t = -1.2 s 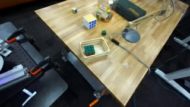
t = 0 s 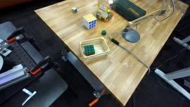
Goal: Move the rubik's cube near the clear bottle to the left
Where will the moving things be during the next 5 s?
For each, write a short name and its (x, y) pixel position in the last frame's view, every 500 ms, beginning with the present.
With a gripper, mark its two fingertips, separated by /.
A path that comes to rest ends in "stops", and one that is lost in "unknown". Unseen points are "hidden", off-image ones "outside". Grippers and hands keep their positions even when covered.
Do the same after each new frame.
black robot gripper: outside outside outside outside outside outside (80, 0)/(91, 7) (82, 2)/(92, 9) (86, 7)/(95, 15) (87, 11)/(95, 19) (86, 12)/(92, 20)

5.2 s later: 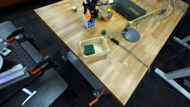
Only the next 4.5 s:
large white Rubik's cube: (89, 21) (85, 17) (81, 14) (77, 11) (75, 10) (69, 8) (63, 7) (62, 9) (62, 11) (61, 12)
black robot gripper: (85, 13)/(91, 21) (81, 11)/(88, 18) (76, 8)/(86, 14) (72, 6)/(83, 11) (69, 6)/(81, 10) (62, 5)/(75, 7) (56, 4)/(69, 5) (55, 2)/(69, 3) (55, 1)/(69, 2) (54, 0)/(69, 1)

